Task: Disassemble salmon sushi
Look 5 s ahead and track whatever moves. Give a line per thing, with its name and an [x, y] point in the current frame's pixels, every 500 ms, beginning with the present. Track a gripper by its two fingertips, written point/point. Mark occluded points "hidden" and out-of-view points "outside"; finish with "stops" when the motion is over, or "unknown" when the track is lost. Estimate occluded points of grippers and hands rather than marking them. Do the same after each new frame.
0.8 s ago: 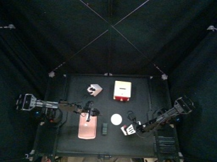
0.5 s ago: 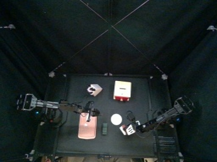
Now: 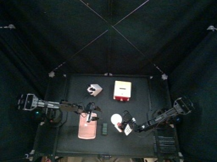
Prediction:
white sushi rice block: [118, 128] [115, 127] [112, 126] [111, 126] [111, 126] [111, 126] [111, 126] [111, 126] [111, 126] [109, 125] [108, 124]
red salmon slice: [120, 126] [117, 126] [114, 125] stops
robot's left gripper: [102, 113]/[100, 122] [106, 118]/[102, 126] [109, 120]/[106, 129] [111, 122]/[108, 130] [112, 122]/[109, 130] [112, 122]/[109, 130] [112, 123]/[109, 130] [112, 123]/[109, 129] [112, 122]/[109, 129] [110, 122]/[107, 128] [106, 120]/[104, 127]
robot's right gripper: [118, 127]/[121, 123] [115, 126]/[117, 122] [112, 126]/[114, 122] stops

